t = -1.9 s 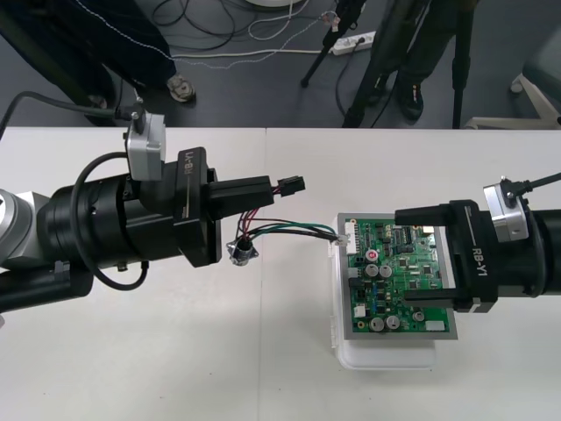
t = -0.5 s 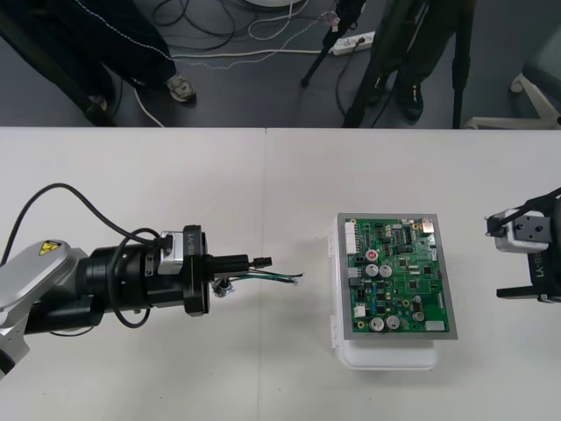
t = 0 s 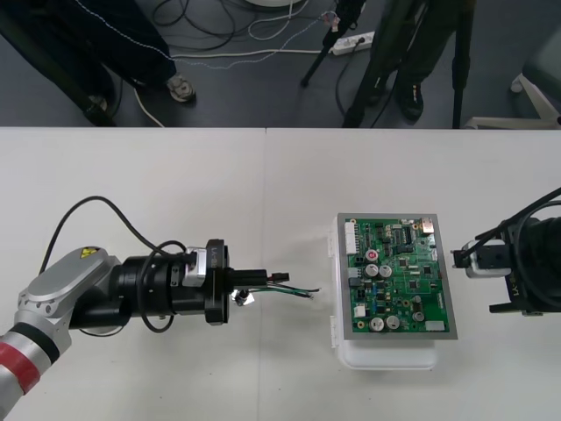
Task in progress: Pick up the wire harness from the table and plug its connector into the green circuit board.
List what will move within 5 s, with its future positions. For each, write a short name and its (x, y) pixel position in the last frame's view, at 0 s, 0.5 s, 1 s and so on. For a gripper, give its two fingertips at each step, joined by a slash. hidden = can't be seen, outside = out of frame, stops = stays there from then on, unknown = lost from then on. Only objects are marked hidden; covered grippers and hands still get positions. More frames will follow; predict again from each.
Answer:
wire harness: (267, 289) (282, 290) (296, 292) (302, 289) (305, 288) (307, 288) stops
robot's left gripper: (264, 282)/(264, 281) (284, 285)/(284, 284) (300, 287)/(300, 286) (310, 285)/(310, 284) (320, 287)/(320, 286) (323, 288)/(323, 288) (323, 287)/(323, 287) (324, 286)/(324, 286) (325, 287)/(325, 287) (329, 287)/(329, 286) (332, 286)/(332, 285)
robot's right gripper: (494, 304)/(481, 244) (482, 310)/(463, 253) (477, 310)/(455, 255) (462, 306)/(449, 251) (460, 308)/(447, 253) (457, 309)/(443, 254) stops

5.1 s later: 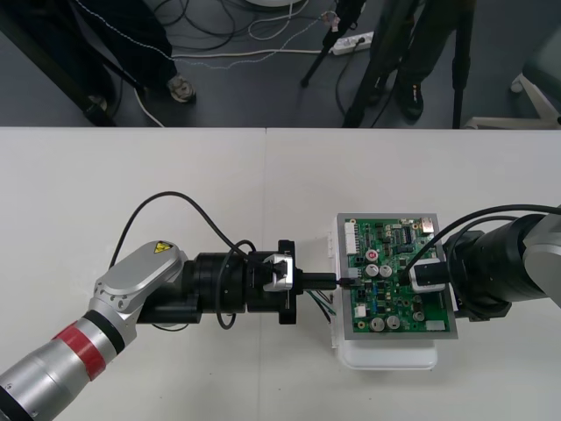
robot's left gripper: (332, 286)/(332, 285) (332, 286)/(332, 285) (323, 302)/(319, 254) (285, 294)/(279, 238) (227, 295)/(221, 238) (153, 302)/(159, 241) (93, 297)/(111, 228) (46, 291)/(75, 217) stops
robot's right gripper: (457, 309)/(443, 254) (457, 309)/(443, 254) (459, 306)/(446, 251) (463, 309)/(448, 253) (494, 314)/(473, 255) (490, 312)/(465, 250) (500, 289)/(476, 222) (506, 288)/(483, 219) (518, 312)/(493, 241) (526, 323)/(497, 245) (529, 328)/(500, 250)

